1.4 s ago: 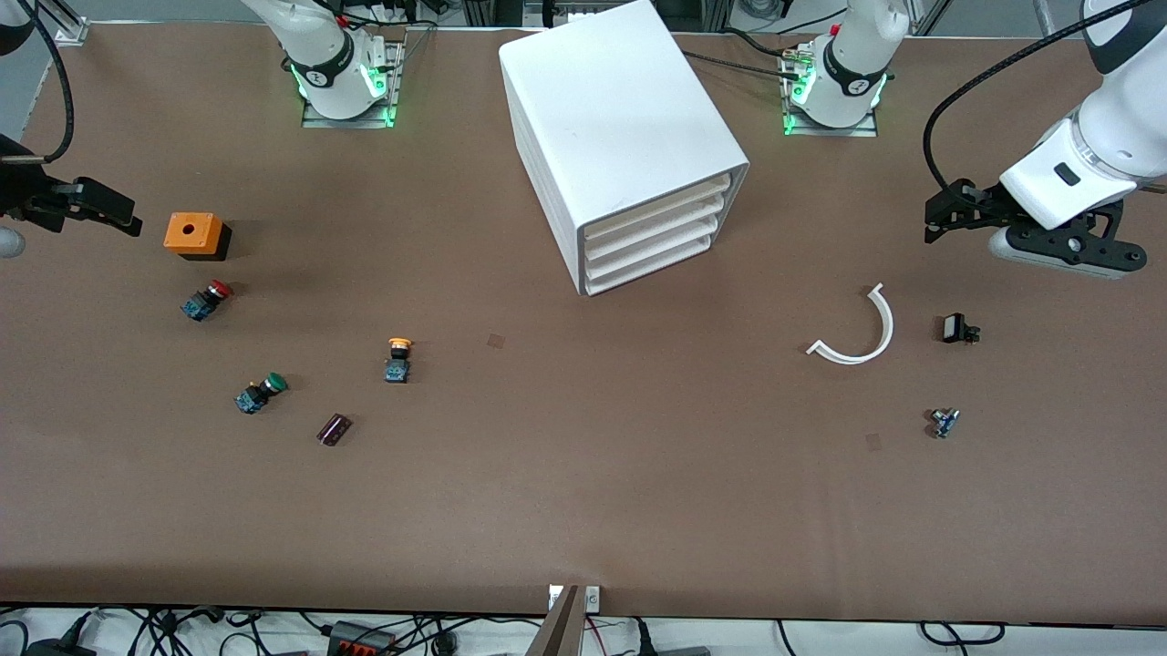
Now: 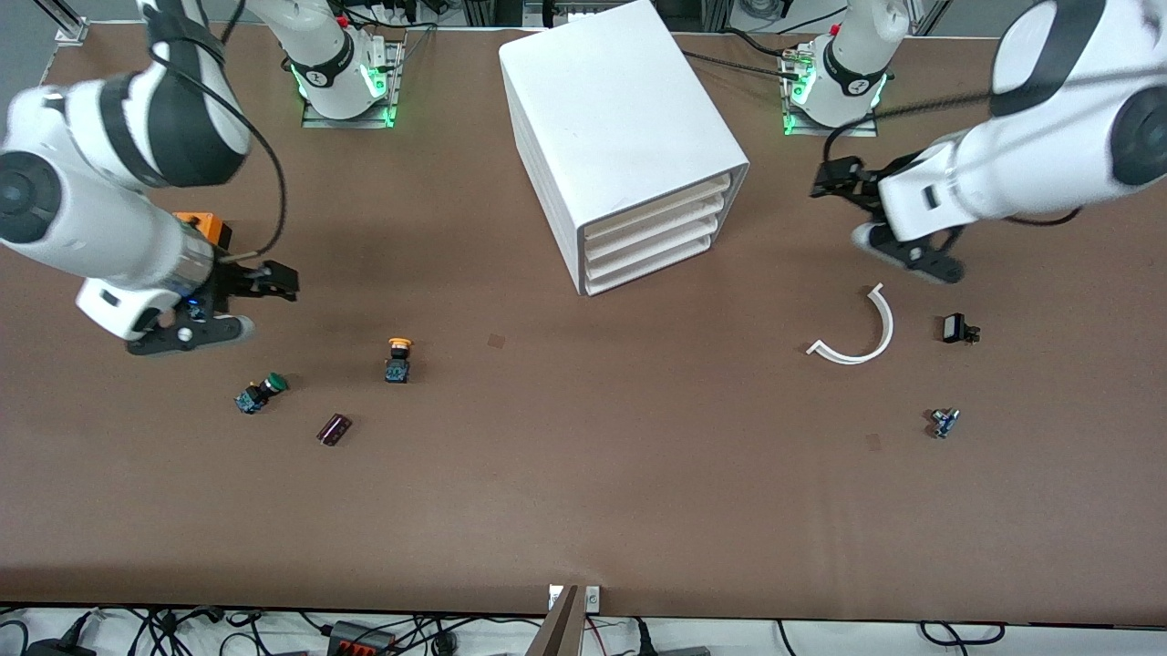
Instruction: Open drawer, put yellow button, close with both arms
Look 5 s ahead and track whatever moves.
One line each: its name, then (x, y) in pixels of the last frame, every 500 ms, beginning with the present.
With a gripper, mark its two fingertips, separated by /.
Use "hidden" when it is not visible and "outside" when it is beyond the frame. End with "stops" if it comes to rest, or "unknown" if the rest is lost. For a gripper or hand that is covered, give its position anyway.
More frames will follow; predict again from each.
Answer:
yellow push button: (397, 359) (397, 359) (397, 359) (397, 359) (397, 359) (395, 363) (392, 369) (405, 369) (467, 352) (542, 313) (623, 266)
white drawer: (636, 146) (636, 146) (636, 146) (636, 146) (636, 146) (646, 167) (658, 194) (667, 215) stops
robot's left gripper: (812, 191)/(865, 217) (733, 204)/(766, 230) (708, 217)/(720, 245) (696, 209)/(702, 233) (681, 197)/(685, 217) (674, 201)/(675, 206) (684, 218)/(685, 224) (714, 262)/(715, 268) (728, 257)/(738, 281) (784, 237)/(821, 260) (870, 263)/(932, 277)
robot's right gripper: (230, 307)/(292, 297) (297, 346)/(352, 335) (342, 361)/(393, 353) (364, 362)/(412, 355) (372, 359)/(417, 354) (378, 364)/(416, 359) (387, 369)/(406, 367) (378, 383)/(401, 379) (431, 363)/(457, 353) (556, 295)/(581, 281) (619, 259)/(642, 247)

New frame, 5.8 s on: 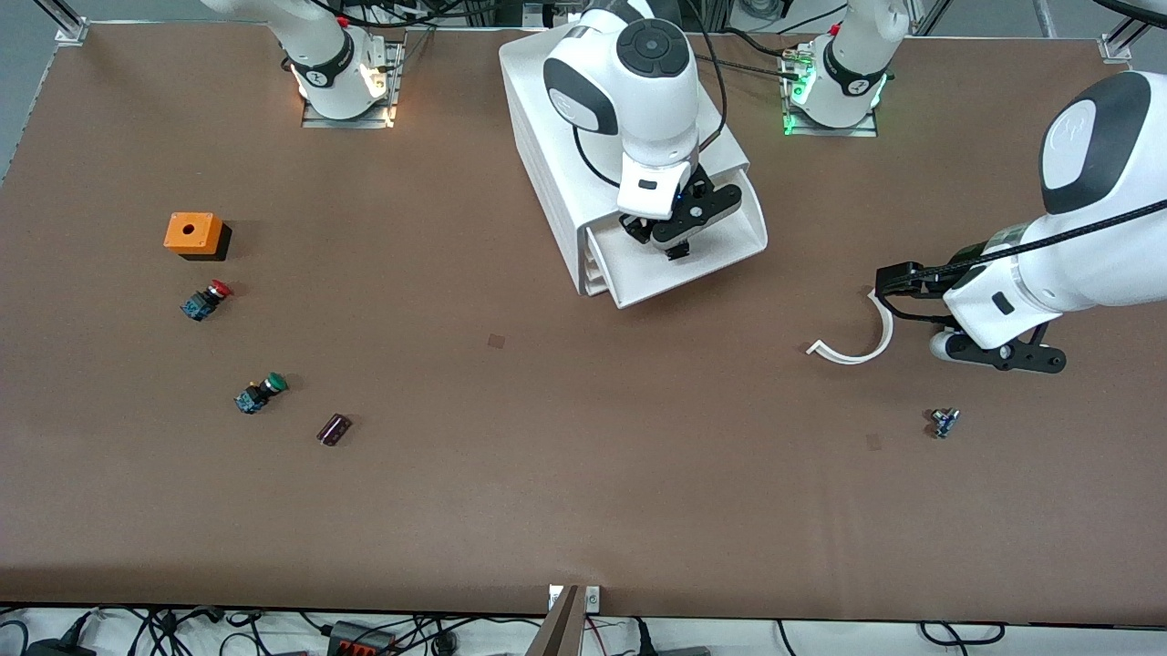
yellow push button: (675, 239) (673, 239) (672, 239) (671, 239) (671, 239) (669, 236) (662, 224) (655, 211) (651, 204) hidden hidden
white drawer: (667, 217) (667, 217) (667, 217) (667, 217) (667, 217) (666, 214) (660, 200) (653, 185) (645, 165) (638, 149) (636, 146)
robot's left gripper: (879, 289)/(943, 299) (878, 289)/(942, 298) (877, 289)/(942, 298) (842, 293)/(907, 293) (771, 313)/(830, 304) (711, 316)/(764, 303) (680, 300)/(730, 287) (664, 274)/(714, 263) (643, 245)/(693, 234) (640, 236)/(690, 225) (640, 233)/(691, 222)
robot's right gripper: (658, 245)/(680, 234) (654, 251)/(681, 236) (634, 262)/(689, 236) (474, 333)/(541, 324) (274, 378)/(343, 378) (147, 366)/(212, 376) (45, 306)/(110, 321) (6, 280)/(81, 287) (28, 286)/(104, 290) (51, 258)/(123, 262) (55, 241)/(126, 246)

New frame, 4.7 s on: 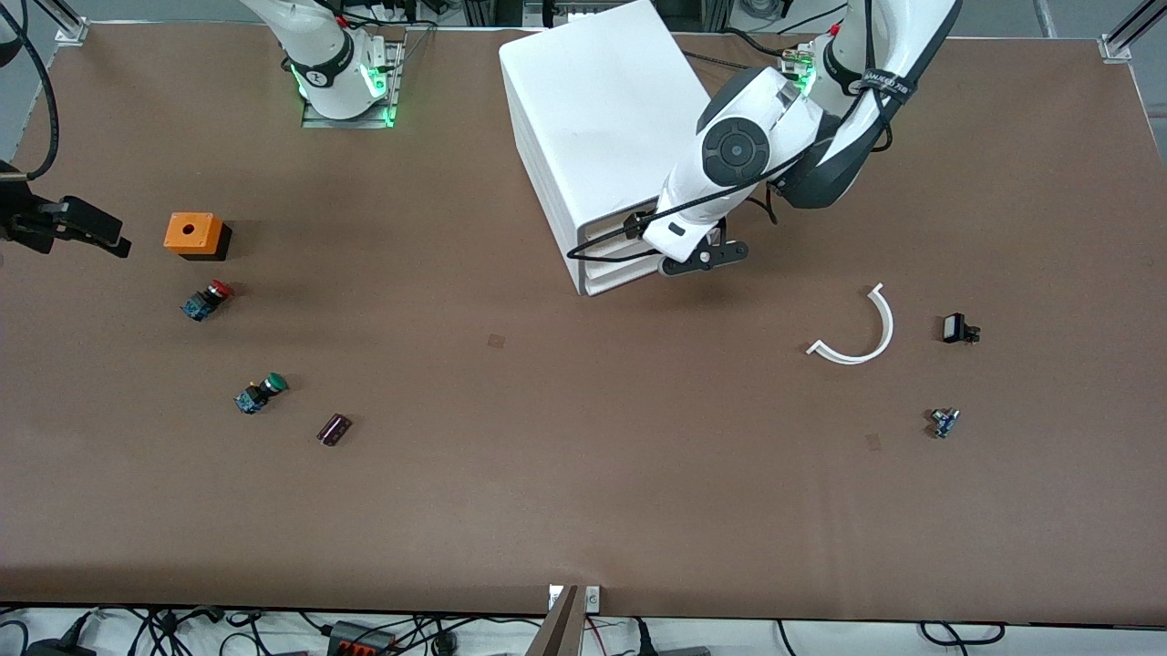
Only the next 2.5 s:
robot's left gripper: (640, 233)/(690, 221) (658, 243)/(711, 231) (781, 296)/(841, 288) (885, 299)/(956, 303) (965, 271)/(1036, 278) (961, 258)/(1032, 273)

